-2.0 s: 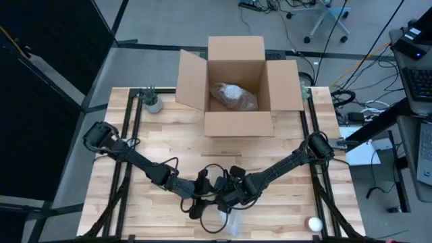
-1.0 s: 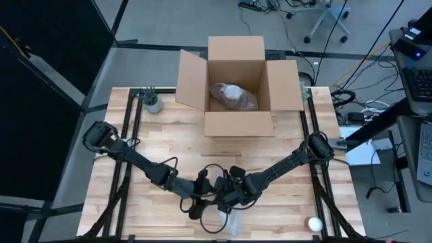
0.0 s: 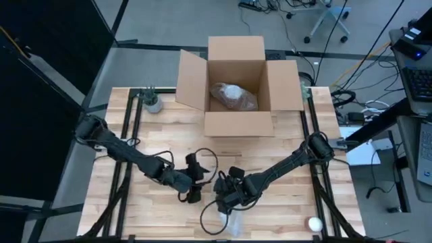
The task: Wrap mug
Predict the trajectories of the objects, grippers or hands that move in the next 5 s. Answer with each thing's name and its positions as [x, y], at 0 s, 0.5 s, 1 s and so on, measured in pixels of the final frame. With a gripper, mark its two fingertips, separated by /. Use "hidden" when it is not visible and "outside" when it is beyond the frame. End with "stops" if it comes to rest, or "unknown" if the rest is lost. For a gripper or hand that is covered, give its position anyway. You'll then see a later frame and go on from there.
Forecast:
left gripper: [209, 170]/[210, 172] [210, 170]/[211, 172] [211, 170]/[211, 172] [212, 170]/[212, 177] [212, 171]/[213, 181] [214, 175]/[214, 182] [215, 180]/[215, 182] [218, 192]/[218, 195] [222, 194]/[221, 197] stops

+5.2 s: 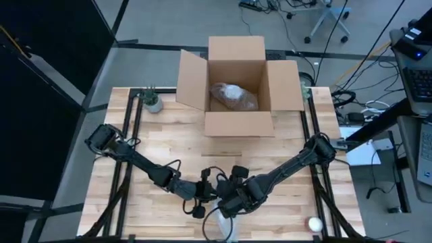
right gripper: [224, 190]/[226, 206] [225, 191]/[227, 206] [227, 191]/[228, 206] [228, 191]/[229, 206] [234, 203]/[236, 221] [230, 194]/[232, 214] [229, 194]/[231, 212] [229, 193]/[229, 210] [231, 194]/[230, 208] stops

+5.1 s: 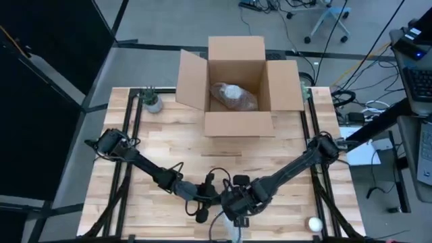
white mug: hidden hidden hidden hidden hidden [236, 161] [236, 94] [232, 92] hidden hidden [229, 99]
clear bubble wrap sheet: [232, 211] [233, 211] [234, 212] [237, 212] [242, 208] [232, 164] [235, 94] [232, 91] [231, 95] stops
left gripper: [227, 200]/[226, 203] [227, 200]/[226, 203] [227, 200]/[226, 203] [221, 205]/[221, 208] [209, 210]/[208, 213] [199, 210]/[197, 213] [200, 206]/[199, 209] [201, 204]/[200, 206] [201, 203]/[200, 205] [199, 201]/[199, 203] [197, 198]/[196, 201]
right gripper: [230, 197]/[231, 206] [232, 197]/[232, 206] [232, 203]/[232, 211] [234, 204]/[235, 212] [240, 201]/[241, 209] [237, 162]/[238, 170] [237, 92]/[235, 99] [232, 88]/[229, 94] [230, 89]/[223, 99] [245, 90]/[239, 101] [264, 92]/[261, 101]

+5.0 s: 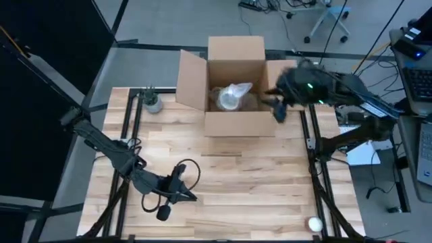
left gripper: [197, 198]/[196, 201] [189, 188]/[189, 191] [186, 179]/[185, 181] [184, 171]/[184, 173] [183, 163]/[183, 165] [177, 155]/[177, 158] [171, 147]/[171, 150] stops
right gripper: [264, 92]/[261, 101] [269, 132]/[268, 137] [271, 144]/[271, 147] [273, 137]/[273, 140] [274, 130]/[274, 133] [273, 133]/[273, 136] [272, 136]/[272, 139] [271, 139]/[271, 141] [271, 141]/[271, 144] stops

